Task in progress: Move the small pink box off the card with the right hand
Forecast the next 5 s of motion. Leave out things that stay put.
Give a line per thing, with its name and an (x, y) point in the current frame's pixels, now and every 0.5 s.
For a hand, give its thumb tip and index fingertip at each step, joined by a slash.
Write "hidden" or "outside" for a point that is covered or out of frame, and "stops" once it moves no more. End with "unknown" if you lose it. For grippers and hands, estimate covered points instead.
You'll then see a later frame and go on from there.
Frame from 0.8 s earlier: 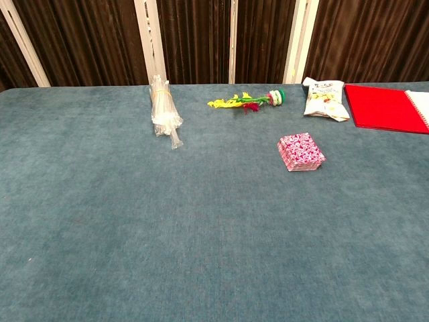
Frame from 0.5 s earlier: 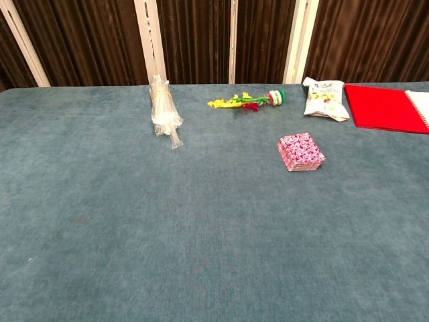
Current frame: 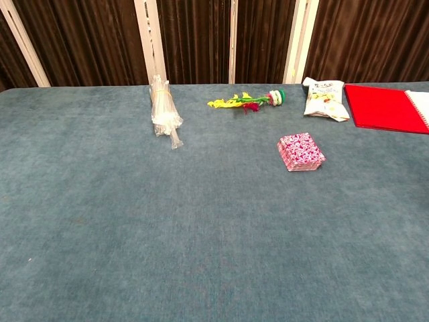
pink patterned card pack (wide): (302, 149) (302, 149) (302, 149) (302, 149) (302, 149) (302, 149) (303, 154) (310, 140) (347, 143) (349, 153) (349, 158)
pink patterned card pack: (299, 153) (299, 153) (299, 153) (299, 153) (299, 153) (299, 153) (297, 157) (303, 144) (339, 146) (341, 156) (342, 161)
right robot hand: outside (401, 137)/(369, 66) (328, 156)/(300, 103) (320, 172)/(295, 125) (312, 172)/(289, 127) (308, 172)/(287, 128) (301, 172)/(288, 140) (310, 160)/(294, 126) (345, 164)/(329, 128) (347, 172)/(332, 138) (349, 176)/(334, 143)

